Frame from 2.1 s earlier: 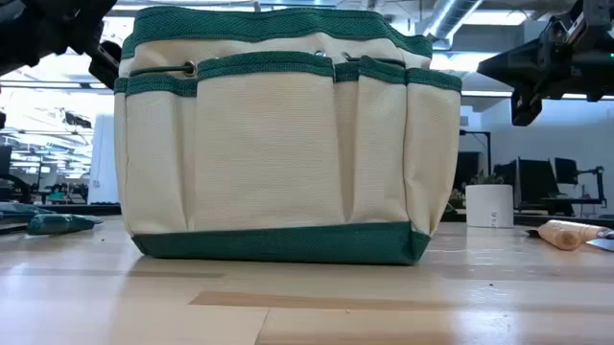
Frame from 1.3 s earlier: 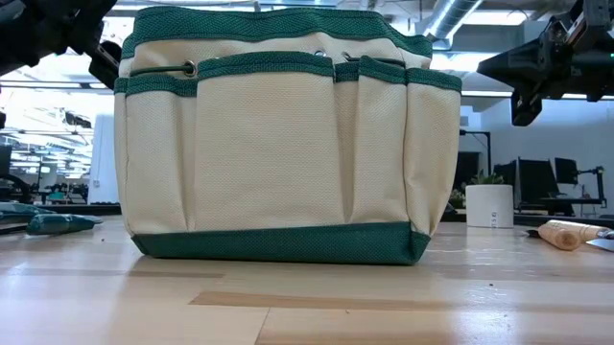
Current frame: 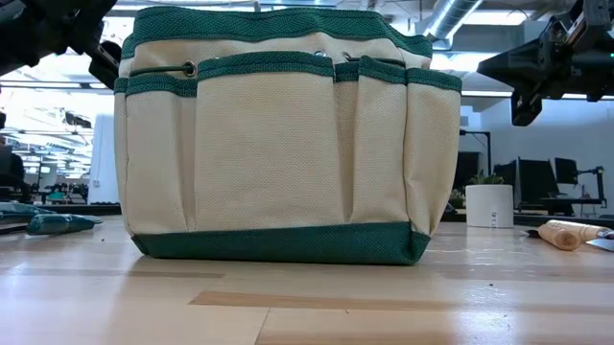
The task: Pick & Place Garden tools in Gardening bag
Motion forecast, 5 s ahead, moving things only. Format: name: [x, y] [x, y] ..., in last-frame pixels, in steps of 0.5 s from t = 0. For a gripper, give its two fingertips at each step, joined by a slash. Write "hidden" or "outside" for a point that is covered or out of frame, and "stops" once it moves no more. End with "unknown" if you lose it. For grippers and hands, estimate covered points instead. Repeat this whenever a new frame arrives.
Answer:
robot's left gripper: outside outside outside outside outside outside outside outside outside [158, 4]/outside [157, 0]/outside
robot's right gripper: [474, 70]/[474, 70] [474, 70]/[474, 70] [476, 58]/[476, 58] [478, 13]/[474, 24] [398, 38]/[405, 53] [365, 105]/[389, 116] [350, 188]/[383, 195] [357, 222]/[385, 225] [365, 198]/[369, 199] [332, 10]/[332, 14] outside

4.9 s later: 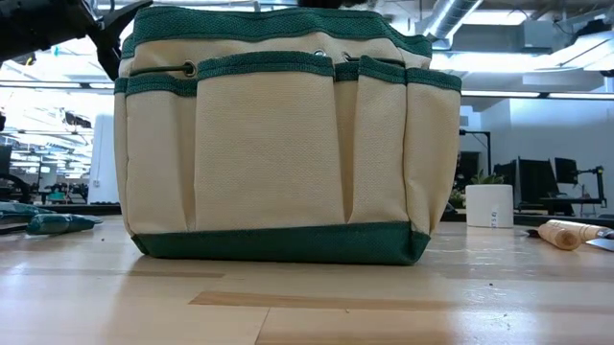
robot's left gripper: [158, 1]/outside outside outside outside outside stops
robot's right gripper: outside outside [294, 21]/[293, 26] [305, 55]/[303, 60] [311, 34]/[300, 66] outside/[296, 1] [329, 9]/[334, 26] [472, 93]/[499, 91] [574, 135]/outside [583, 193]/outside [550, 221]/[604, 220]

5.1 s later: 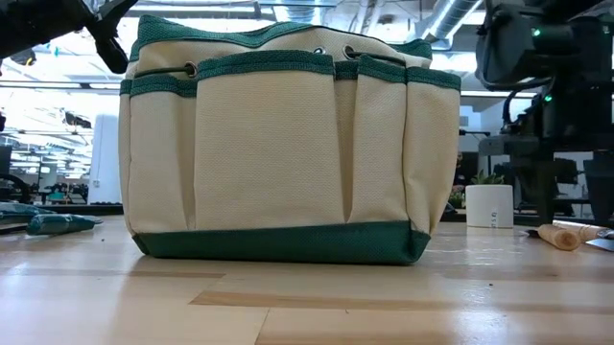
wooden-handled metal trowel: [591, 235] [593, 235] [593, 235] [513, 112] hidden hidden hidden hidden hidden hidden hidden
wooden-handled tool with dark head: [555, 236] [552, 237] [532, 237] stops
robot's right gripper: [544, 224]/[598, 223] [558, 240]/[601, 240] [578, 244]/[590, 244] [482, 147]/[491, 149] [357, 28]/[361, 32] outside outside outside outside outside outside

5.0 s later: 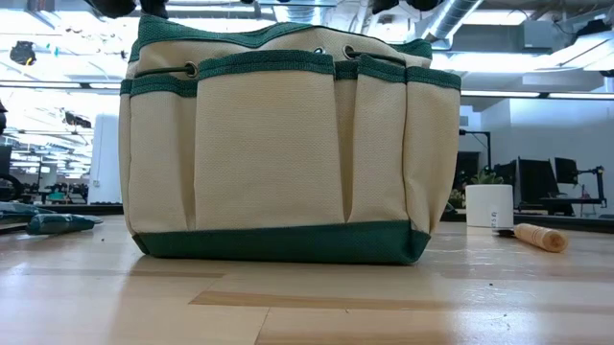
robot's right gripper: outside outside outside outside outside outside outside outside outside/[300, 2] outside outside

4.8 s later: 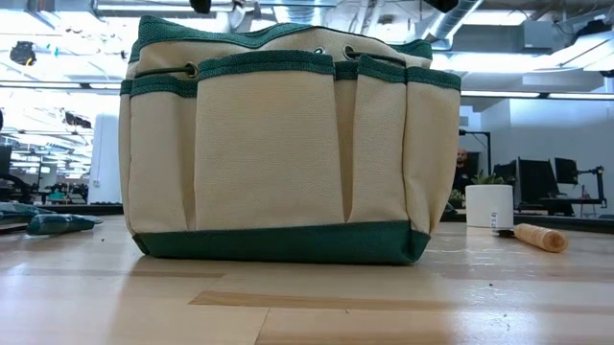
wooden-handled metal trowel: [237, 11] [237, 22] [238, 36] [240, 46] [241, 46] [243, 46] [243, 45] [237, 34] [231, 26] [231, 36] [244, 34]
robot's left gripper: outside outside [263, 4]/outside outside [259, 21]/[261, 14] [261, 19]/[263, 11] [259, 10]/[261, 3] [257, 6]/outside outside outside outside
robot's right gripper: outside outside outside outside outside outside outside outside/[383, 2] outside/[387, 7] [379, 1]/[384, 14] [381, 12]/[387, 25]

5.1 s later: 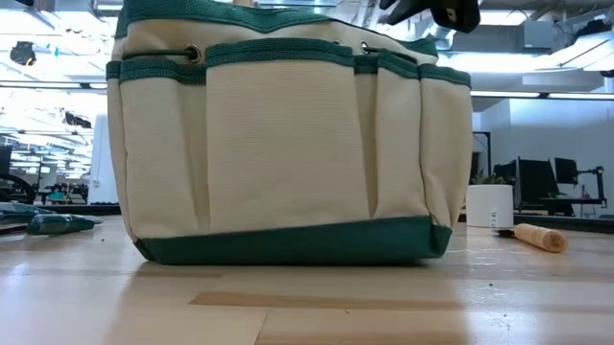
beige and green gardening bag: [288, 130] [301, 130] [310, 131] [311, 131] [302, 130] [296, 129] [282, 130] [271, 130] stops
wooden-handled metal trowel: [244, 34] [262, 42] [273, 51] [275, 58] hidden hidden hidden hidden hidden hidden hidden
robot's left gripper: outside outside [285, 4]/outside [285, 13]/[289, 5] [285, 25]/[289, 18] [285, 51]/[289, 44] [273, 67]/[277, 60] [275, 62]/[279, 55] [276, 65]/[281, 54] [275, 35]/[279, 21] outside
robot's right gripper: [381, 13]/[387, 25] [382, 12]/[387, 25] [382, 13]/[387, 25] [383, 13]/[387, 25] [384, 29]/[388, 39] [381, 42]/[386, 51] [381, 41]/[385, 51] [379, 42]/[384, 51] [380, 42]/[384, 51] [380, 42]/[384, 51] [392, 53]/[401, 67]

